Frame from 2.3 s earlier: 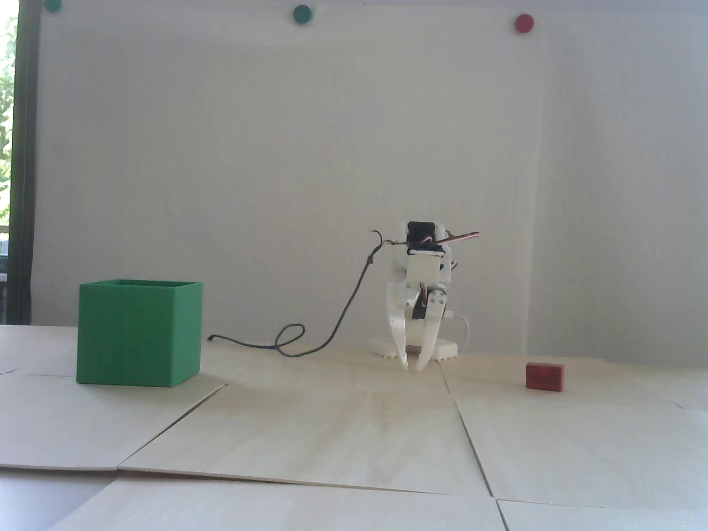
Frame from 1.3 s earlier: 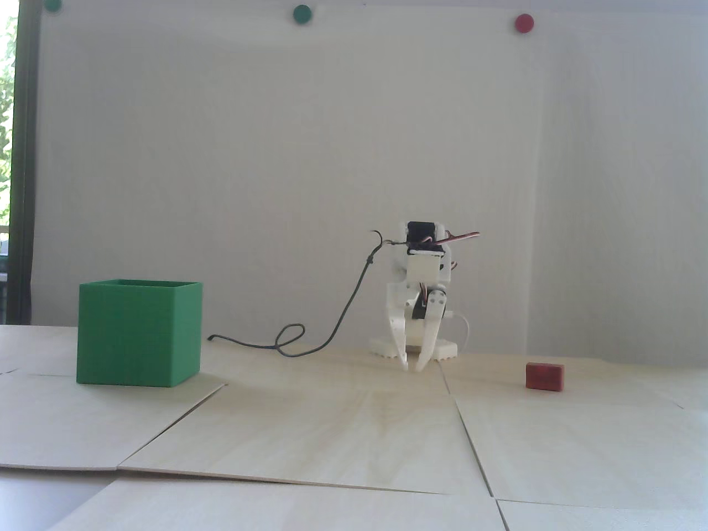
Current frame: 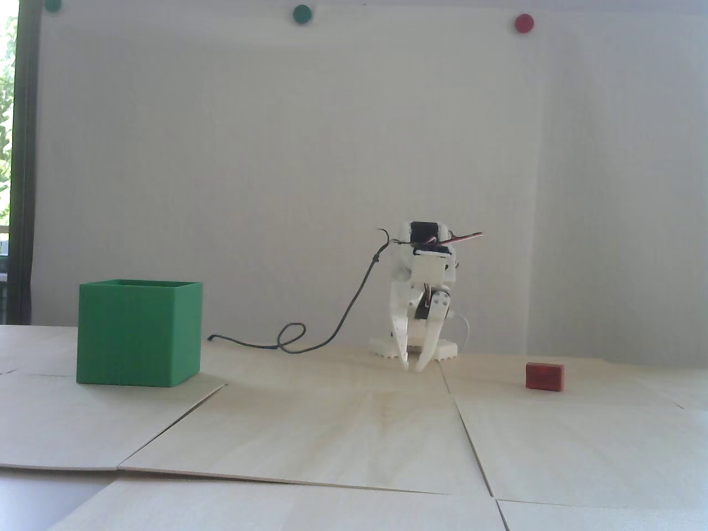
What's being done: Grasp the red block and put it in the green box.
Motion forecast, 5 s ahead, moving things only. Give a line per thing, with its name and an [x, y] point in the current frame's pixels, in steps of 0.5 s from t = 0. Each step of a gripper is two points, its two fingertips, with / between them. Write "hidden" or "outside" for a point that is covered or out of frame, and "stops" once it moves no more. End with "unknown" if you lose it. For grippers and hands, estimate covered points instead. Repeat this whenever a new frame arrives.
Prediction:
gripper: [422, 368]/[422, 368] [495, 292]/[495, 292] [539, 287]/[539, 287] [573, 335]/[573, 335] [554, 335]/[555, 335] [559, 337]/[559, 337] [551, 354]/[551, 354] [530, 311]/[530, 311] [519, 297]/[519, 297] [467, 354]/[468, 354] [452, 341]/[453, 341]

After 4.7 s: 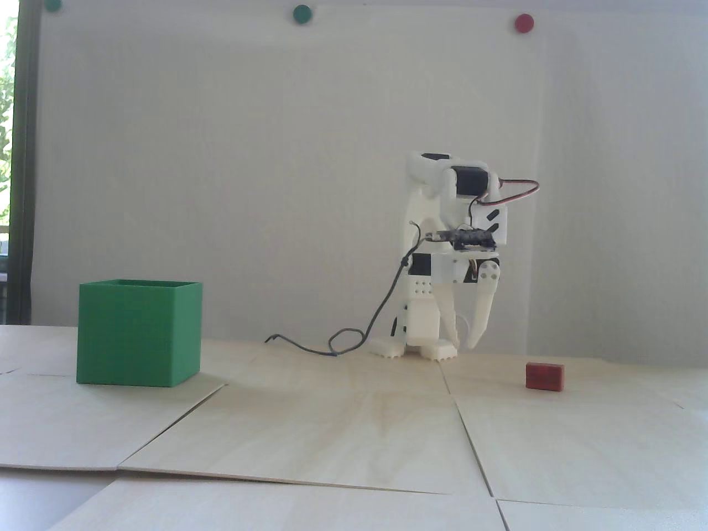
gripper: [463, 346]/[463, 346] [442, 351]/[443, 351] [466, 343]/[466, 343] [502, 325]/[503, 325] [494, 336]/[494, 336] [508, 348]/[509, 348] [505, 351]/[505, 351] [533, 350]/[534, 350] [538, 352]/[570, 351] [541, 354]/[578, 352] [502, 378]/[542, 379]

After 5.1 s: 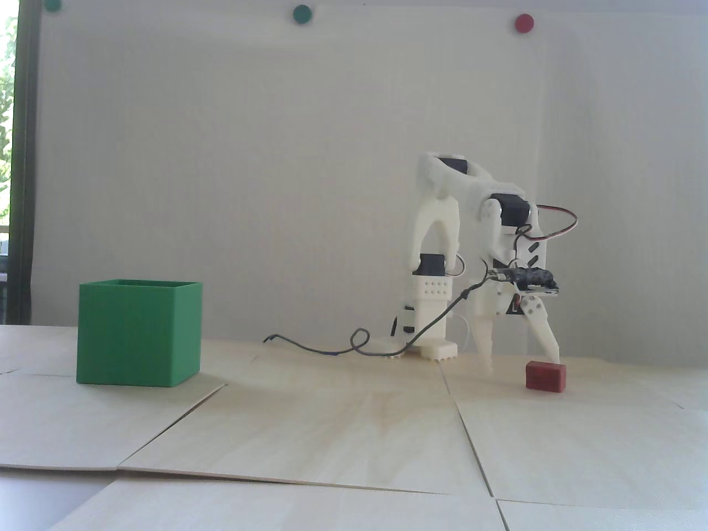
red block: [545, 376] [545, 376] [541, 381] [539, 383] [539, 383] [536, 383] [532, 383] [515, 378] [510, 366] [321, 229] [209, 197]
gripper: [502, 378]/[542, 379] [493, 379]/[533, 380] [487, 382]/[528, 382] [513, 381]/[551, 381] [541, 380]/[576, 379] [504, 379]/[543, 384] [495, 379]/[531, 385] [494, 379]/[511, 381] [490, 367]/[505, 369] [291, 209]/[296, 198] [160, 174]/[160, 160]

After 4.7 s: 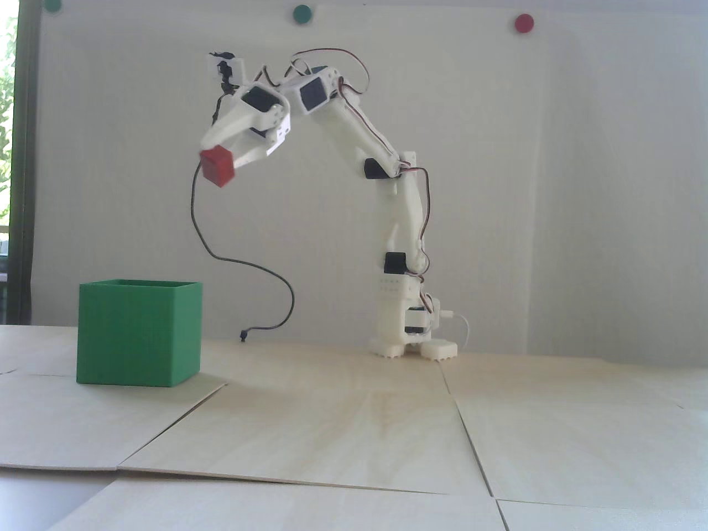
red block: [217, 166] [204, 218] [190, 270] [153, 250] [136, 258] hidden hidden hidden hidden hidden hidden
gripper: [209, 157]/[210, 143] [155, 224]/[153, 213] [183, 266]/[181, 257] [142, 241]/[139, 229] [132, 236]/[127, 218] [156, 247]/[156, 247] [436, 211]/[436, 211] [459, 286]/[459, 286] [442, 351]/[442, 351] [431, 361]/[431, 361] [419, 360]/[419, 360]

